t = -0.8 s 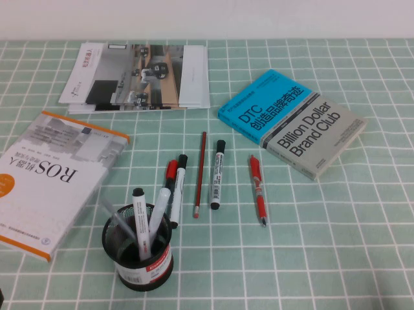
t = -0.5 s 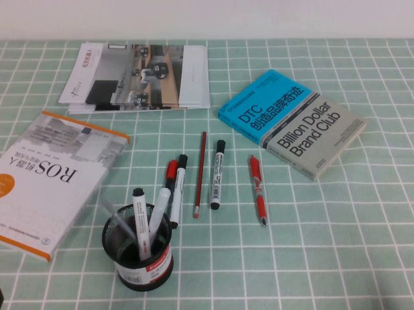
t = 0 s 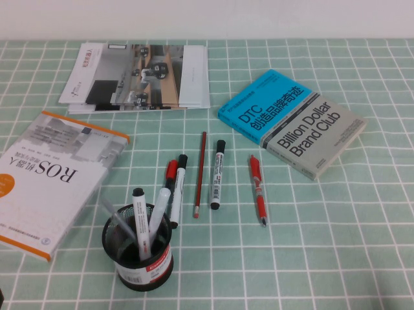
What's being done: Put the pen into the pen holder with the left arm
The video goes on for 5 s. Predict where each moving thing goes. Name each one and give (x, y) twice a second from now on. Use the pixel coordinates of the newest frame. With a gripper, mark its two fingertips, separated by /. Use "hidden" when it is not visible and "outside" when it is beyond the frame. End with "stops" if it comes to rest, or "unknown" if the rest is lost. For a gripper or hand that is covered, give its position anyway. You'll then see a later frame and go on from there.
black pen with red cap: (168, 191) (168, 191) (168, 191) (168, 191) (168, 191) (168, 191) (168, 191) (167, 191) (166, 191) (162, 192) (155, 143)
white marker with black cap: (179, 191) (179, 191) (179, 191) (179, 191) (179, 191) (179, 191) (179, 191) (187, 192) (197, 192) (203, 192) (202, 192)
red pencil with eraser: (201, 174) (201, 174) (201, 174) (201, 174) (201, 174) (201, 174) (201, 174) (204, 175) (208, 175) stops
robot's left gripper: outside outside outside outside (52, 148)/(52, 148) (152, 133)/(152, 133) (163, 164)/(169, 165) (158, 175)/(174, 178) (158, 180)/(173, 184) (160, 184)/(167, 186) (170, 130)/(173, 131)

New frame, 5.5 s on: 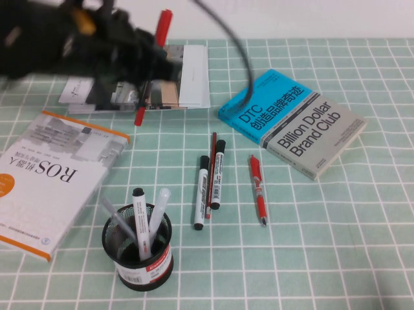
black pen with red cap: (153, 67) (113, 125) (128, 177) (143, 194) (153, 195) (149, 214) (137, 241) (130, 257) stops
robot's left gripper: (153, 54)/(158, 56) (111, 118)/(116, 119) (128, 198)/(132, 200) (147, 187)/(151, 190) (154, 193)/(158, 195) (145, 186)/(166, 196) (138, 191)/(144, 194) (88, 221)/(88, 221) (88, 244)/(88, 244) (6, 242)/(7, 242) outside

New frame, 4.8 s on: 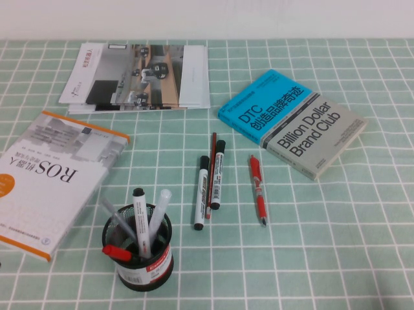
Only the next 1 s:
robot's left gripper: outside (4, 299)/(5, 299) (5, 300)/(5, 300)

